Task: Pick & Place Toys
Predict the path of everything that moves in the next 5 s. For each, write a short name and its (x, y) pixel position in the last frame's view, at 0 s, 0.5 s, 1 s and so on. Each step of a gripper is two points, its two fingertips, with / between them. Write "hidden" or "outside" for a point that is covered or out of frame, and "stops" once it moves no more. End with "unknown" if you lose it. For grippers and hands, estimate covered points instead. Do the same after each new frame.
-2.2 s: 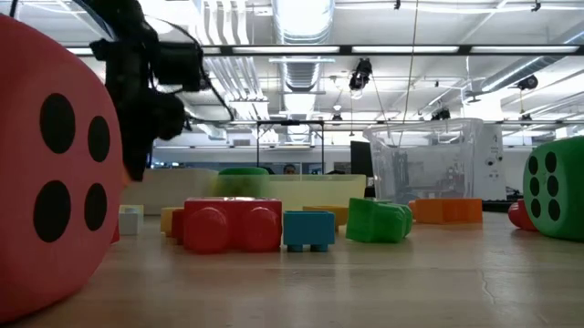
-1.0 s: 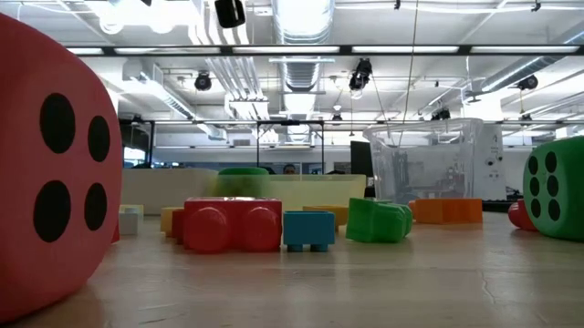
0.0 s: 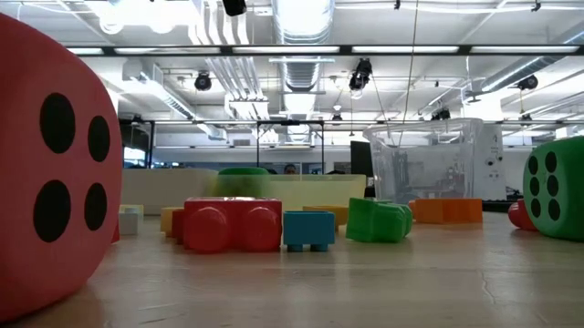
orange toy block: hidden hidden hidden hidden hidden hidden hidden (413, 111) (421, 131) (430, 164) (437, 182)
robot's right gripper: outside outside outside outside outside outside (354, 49)/(369, 64) (400, 90)/(412, 97) (417, 141)/(432, 144) (426, 172)/(438, 173) (432, 188)/(445, 187)

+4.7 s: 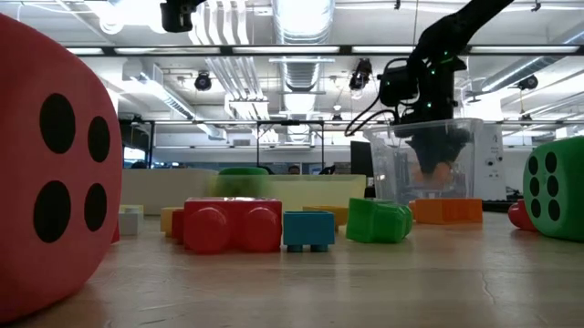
orange toy block: (433, 175) (438, 186) (439, 194) stops
pale yellow toy block: (130, 213) (130, 213) (130, 213) (130, 213) (130, 213) (130, 213) (130, 213) (130, 213) (130, 213) (130, 214) (145, 197)
robot's left gripper: outside outside outside outside outside (188, 71)/(206, 28) (133, 156)/(157, 140) (119, 186)/(135, 182) (118, 202)/(130, 202) (111, 215)/(125, 217) (121, 216)/(127, 216)
robot's right gripper: (428, 180)/(441, 180) (432, 190)/(445, 189) (430, 200)/(445, 200) (428, 199)/(445, 199) (425, 191)/(447, 192) (436, 142)/(458, 150) (423, 78)/(445, 107) (415, 40)/(435, 75) (409, 22)/(427, 59) (409, 22)/(427, 59) (406, 18)/(424, 56)

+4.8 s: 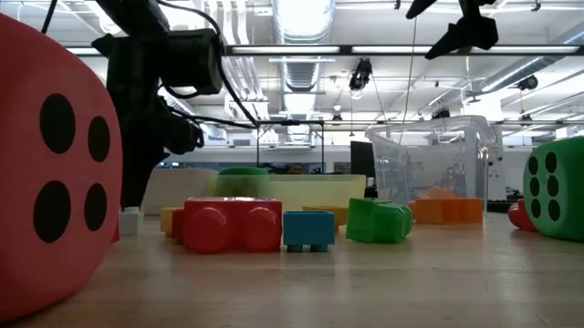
pale yellow toy block: (130, 214) (174, 162) hidden hidden hidden hidden hidden hidden hidden (409, 54) (421, 89)
robot's left gripper: (120, 216)/(128, 217) (148, 189)/(154, 185) outside outside outside outside outside outside (282, 28)/outside (150, 92)/(167, 74) (101, 125)/(97, 107)
robot's right gripper: (408, 21)/(426, 58) outside/(407, 36) outside outside outside outside outside outside outside (400, 36)/(406, 43) (413, 92)/(420, 96)

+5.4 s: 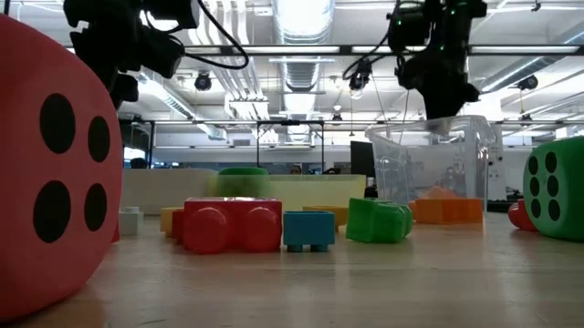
pale yellow toy block: (441, 129) (435, 152) (436, 165) (437, 182) (436, 188) (411, 197) (402, 204) stops
robot's left gripper: (104, 129)/(97, 110) (136, 125)/(137, 100) (138, 124)/(140, 100) (141, 124)/(143, 99) (142, 124)/(145, 99) (142, 124)/(146, 99) (155, 121)/(161, 94) (174, 116)/(180, 87) (175, 117)/(177, 89) (165, 128)/(168, 101) (167, 125)/(170, 95)
robot's right gripper: (433, 132)/(439, 134) (428, 157)/(431, 159) (427, 169)/(432, 171) (429, 187)/(434, 188) (428, 189)/(433, 190) (424, 181)/(437, 185) (444, 117)/(459, 129) (487, 22)/(477, 57) outside/(503, 38) (546, 39)/(520, 70) outside/(561, 138)

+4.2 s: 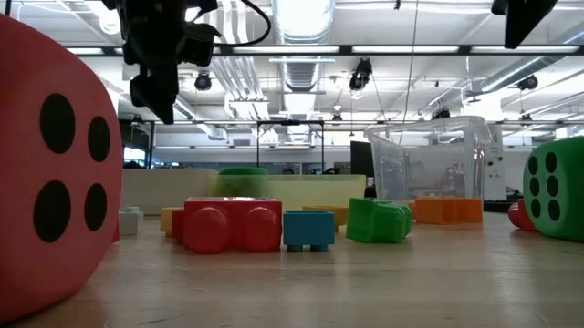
green foam die: (569, 189) (571, 189) (572, 189) (573, 189) (566, 188) (570, 188) (574, 188) (576, 185) (569, 163) (555, 130) (540, 97)
robot's left gripper: (170, 124)/(172, 97) (165, 126)/(169, 99) (168, 122)/(173, 90) (168, 119)/(173, 85) (167, 118)/(172, 83) stops
robot's right gripper: (534, 8)/(511, 48) outside/(552, 100) outside/(568, 163) outside (582, 116)/(552, 149) outside/(576, 157) outside/(567, 164) outside/(576, 184) outside outside (540, 67)/(531, 92)

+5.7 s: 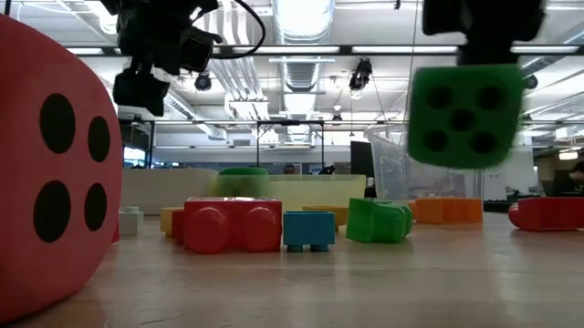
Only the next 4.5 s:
green foam die: (464, 117) (388, 115) (319, 117) (303, 133) (302, 150) (299, 157) (296, 164) (293, 171) (288, 182) (285, 184)
robot's left gripper: (159, 115)/(172, 78) (166, 100)/(188, 64) (167, 80)/(187, 44) (157, 69)/(175, 33) stops
robot's right gripper: (458, 82)/(456, 93) (383, 82)/(384, 88) (328, 94)/(329, 96) (306, 105)/(307, 105) (305, 132)/(307, 130) (300, 129)/(301, 128) (304, 142)/(306, 140) (299, 153)/(300, 152) (292, 166)/(292, 164) (288, 167)/(289, 166)

